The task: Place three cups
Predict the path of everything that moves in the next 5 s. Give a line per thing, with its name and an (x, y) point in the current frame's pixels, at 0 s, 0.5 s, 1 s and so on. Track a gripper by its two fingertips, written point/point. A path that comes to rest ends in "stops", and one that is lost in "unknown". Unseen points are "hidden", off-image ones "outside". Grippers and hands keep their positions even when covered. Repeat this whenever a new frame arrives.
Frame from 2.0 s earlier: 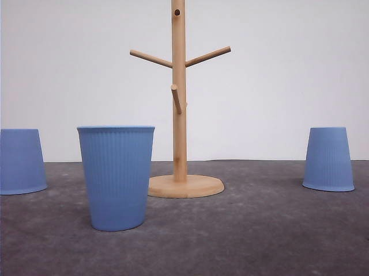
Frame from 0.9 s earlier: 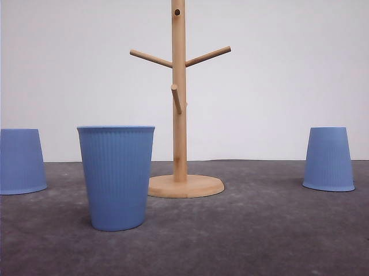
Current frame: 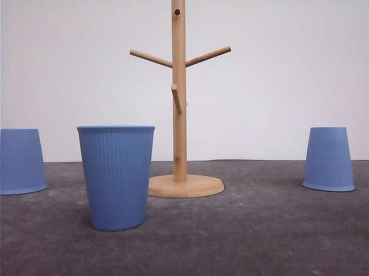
blue ribbed cup: (18, 162) (18, 162) (18, 162) (18, 162) (18, 162) (18, 162) (18, 161) (25, 144) (47, 94) (76, 40) (102, 47)
robot's left gripper: outside outside outside outside/(6, 89) outside/(35, 112) (12, 139)/(45, 132) (17, 139)/(36, 136) (19, 128)/(38, 123) (35, 78)/(47, 64) (59, 34)/(66, 16) (88, 41)/(93, 24)

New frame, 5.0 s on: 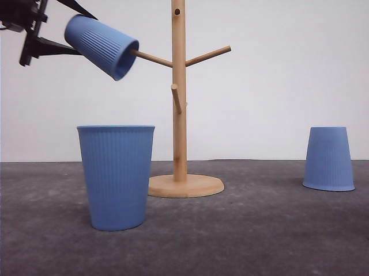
blue ribbed cup: (102, 47) (125, 62) (132, 66) (137, 69) stops
blue ribbed cup: (329, 160) (329, 160) (329, 160) (329, 160) (329, 160) (329, 160) (329, 160) (329, 160) (329, 160) (328, 160) (323, 151)
robot's left gripper: (88, 41)/(93, 24) (110, 56)/(116, 39) (123, 64)/(130, 46) (120, 68)/(129, 40) (102, 73)/(113, 45) (46, 55)/(61, 43) (4, 69)/(21, 58) outside/(12, 70) stops
robot's right gripper: outside outside outside outside outside outside outside (362, 84)/outside (327, 93)/(361, 100) (308, 133)/(338, 139) (312, 145)/(332, 148)

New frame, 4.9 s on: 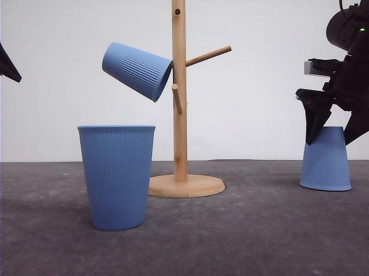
blue ribbed cup: (326, 159) (311, 116) (299, 84) (267, 54) (237, 57) (228, 63) (224, 67) stops
robot's left gripper: outside/(12, 70) outside/(12, 70) outside/(12, 70) outside/(12, 70) outside/(12, 70) outside/(12, 70) outside/(12, 70) outside/(12, 70) outside/(10, 72) outside/(17, 83) (44, 115)/(72, 99)
robot's right gripper: (312, 145)/(332, 148) (306, 98)/(323, 106) (306, 51)/(316, 70) (279, 20)/(284, 41) (245, 32)/(251, 54) (238, 41)/(244, 63) (232, 47)/(240, 72) (232, 42)/(241, 73) (251, 38)/(263, 68) (300, 56)/(329, 82) (338, 89)/outside

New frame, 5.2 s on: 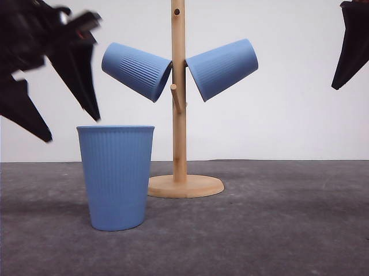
blue ribbed cup: (116, 176) (108, 173) (140, 88) (208, 25) (239, 6) (258, 2) (273, 9) (282, 35) (291, 62) (281, 65) (227, 37)
robot's left gripper: (62, 129)/(91, 116) (91, 167)/(91, 167) (125, 106)/(125, 106) (181, 37)/(181, 37) (227, 4)/(228, 4) (228, 5)/(228, 5) (201, 35)/outside (136, 64)/(154, 33) (93, 47)/(108, 18) (79, 45)/(93, 18) (81, 44)/(95, 18)
robot's right gripper: (338, 91)/outside (339, 89)/outside (302, 15)/(319, 56) outside/(270, 22) outside/(265, 13) outside/(273, 16) outside/(288, 25) outside/(317, 13) outside/(322, 18) (272, 26)/(287, 73) outside/(215, 18)

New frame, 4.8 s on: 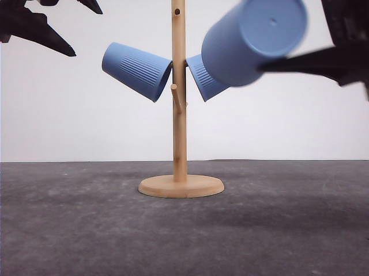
blue ribbed cup: (253, 38) (189, 35) (167, 75) (174, 92) (172, 101) (174, 106) (175, 110) stops
robot's left gripper: (80, 45)/(95, 18) (81, 44)/(96, 18) (82, 44)/(96, 17) (82, 44)/(96, 17) (81, 44)/(96, 17) (81, 44)/(96, 17) (81, 44)/(96, 17) (81, 44)/(96, 17) (81, 44)/(95, 18) (43, 35)/(60, 18) outside/(8, 19)
robot's right gripper: outside/(228, 27) (160, 6)/(158, 37) (152, 65)/(151, 92) (162, 71)/(161, 95) (158, 83)/(157, 107) (157, 77)/(156, 110) (155, 69)/(154, 104) (141, 37)/(139, 76) (209, 82)/(234, 121) (360, 114)/outside (351, 63)/outside

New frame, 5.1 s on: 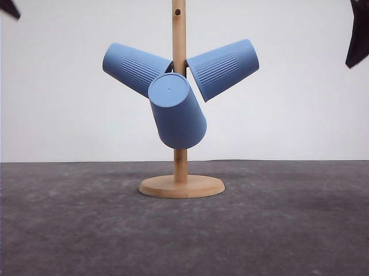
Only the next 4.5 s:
robot's left gripper: outside/(9, 14) outside outside outside outside outside stops
robot's right gripper: (351, 65)/outside outside outside outside outside outside outside outside outside outside

